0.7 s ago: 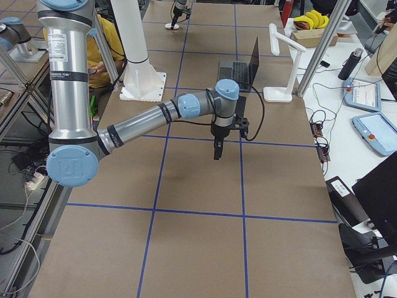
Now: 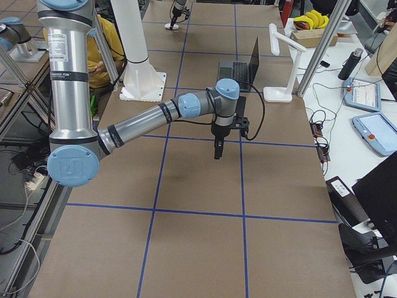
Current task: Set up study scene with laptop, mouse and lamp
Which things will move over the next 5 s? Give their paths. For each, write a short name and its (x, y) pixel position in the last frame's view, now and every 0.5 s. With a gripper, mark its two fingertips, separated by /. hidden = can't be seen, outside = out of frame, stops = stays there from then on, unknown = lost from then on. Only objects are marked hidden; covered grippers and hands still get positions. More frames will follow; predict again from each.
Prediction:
white computer mouse: (172, 26) (172, 27) (171, 28) (179, 37) (189, 48) (201, 63) (213, 77) (225, 89) (231, 96) (233, 99) (234, 100)
robot's left gripper: (174, 29)/(172, 33) (173, 29)/(171, 32) (172, 30)/(170, 33) (179, 39)/(178, 42) (189, 49)/(189, 53) (201, 62)/(201, 66) (214, 79)/(214, 85) (226, 90)/(226, 96) (233, 95)/(234, 102) (235, 94)/(236, 103) (231, 87)/(232, 95)
robot's right gripper: (217, 144)/(217, 159) (217, 143)/(217, 159) (218, 144)/(217, 159) (217, 148)/(217, 163) (211, 163)/(213, 181) (207, 179)/(209, 200) (206, 182)/(209, 202) stops

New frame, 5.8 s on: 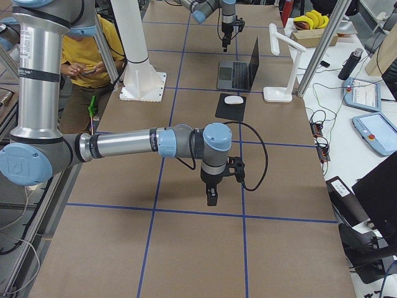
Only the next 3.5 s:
robot's left gripper: (229, 44)/(226, 51) (230, 17)/(225, 23) outside/(217, 4) outside stops

